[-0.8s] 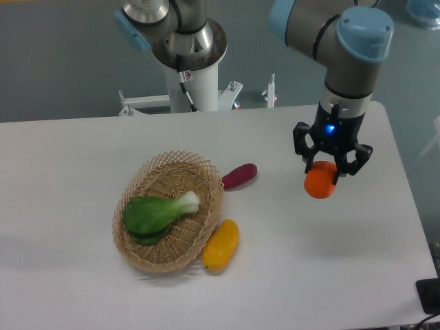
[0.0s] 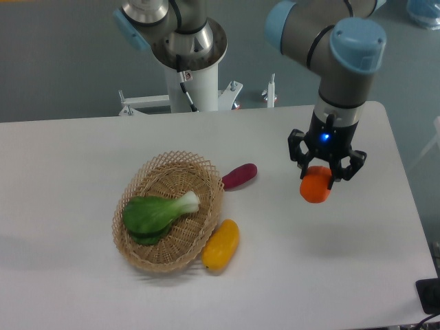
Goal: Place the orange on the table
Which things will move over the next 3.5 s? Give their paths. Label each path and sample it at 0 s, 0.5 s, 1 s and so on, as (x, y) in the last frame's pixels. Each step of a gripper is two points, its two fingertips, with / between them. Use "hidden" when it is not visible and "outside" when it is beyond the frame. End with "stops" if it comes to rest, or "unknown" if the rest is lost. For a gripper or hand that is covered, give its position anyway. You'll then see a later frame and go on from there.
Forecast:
orange: (316, 184) (304, 198) (291, 211) (277, 217) (272, 219) (259, 217) (247, 212) (247, 212)
gripper: (328, 185)/(305, 176) (311, 203)/(288, 198) (304, 211)/(283, 206) (287, 217)/(267, 212) (290, 219)/(263, 212) (301, 215)/(267, 208) (321, 208)/(283, 199) (334, 196)/(295, 180)

